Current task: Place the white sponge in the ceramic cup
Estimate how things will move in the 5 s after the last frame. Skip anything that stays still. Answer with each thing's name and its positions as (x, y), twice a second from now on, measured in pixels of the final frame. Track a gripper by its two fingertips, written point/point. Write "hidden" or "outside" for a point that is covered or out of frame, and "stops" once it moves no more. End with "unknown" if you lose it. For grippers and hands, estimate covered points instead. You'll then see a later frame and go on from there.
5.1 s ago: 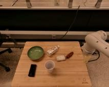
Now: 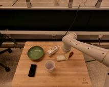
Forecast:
robot's right gripper: (65, 60)/(61, 51) (64, 60)/(60, 51) (63, 61)/(58, 52) (63, 61)/(58, 52) (63, 60)/(58, 52) (63, 60)/(58, 52) (63, 60)/(57, 52) (62, 61)/(57, 53) (63, 63)/(58, 56) (62, 60)/(60, 58) (61, 58)/(61, 57)

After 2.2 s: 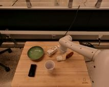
white sponge: (61, 58) (61, 58) (61, 58) (61, 58) (61, 58) (61, 57) (61, 57) (60, 57) (59, 58) (58, 58) (57, 58)
robot's right gripper: (63, 60)/(58, 52) (63, 60)/(58, 52) (63, 60)/(57, 52) (62, 62)/(57, 54) (62, 62)/(59, 57) (61, 59)/(61, 58) (61, 57)/(61, 56) (61, 57)/(60, 57) (60, 56)/(59, 56) (58, 56)/(57, 55) (56, 56)/(56, 55)

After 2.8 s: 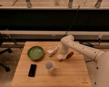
white sponge: (61, 57) (60, 57) (59, 57) (58, 58) (57, 58) (56, 58) (55, 58) (54, 59) (53, 59) (52, 59) (52, 60)
robot's right gripper: (61, 58)/(61, 57) (61, 57)/(61, 56) (60, 56)/(59, 56) (58, 56)/(58, 56) (57, 56)/(56, 55) (55, 56)/(55, 55) (54, 57)/(53, 57) (53, 59)/(53, 58) (53, 60)/(52, 59) stops

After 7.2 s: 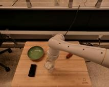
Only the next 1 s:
robot's right gripper: (51, 66)/(48, 64) (56, 66)/(46, 60) (55, 65)/(46, 60)

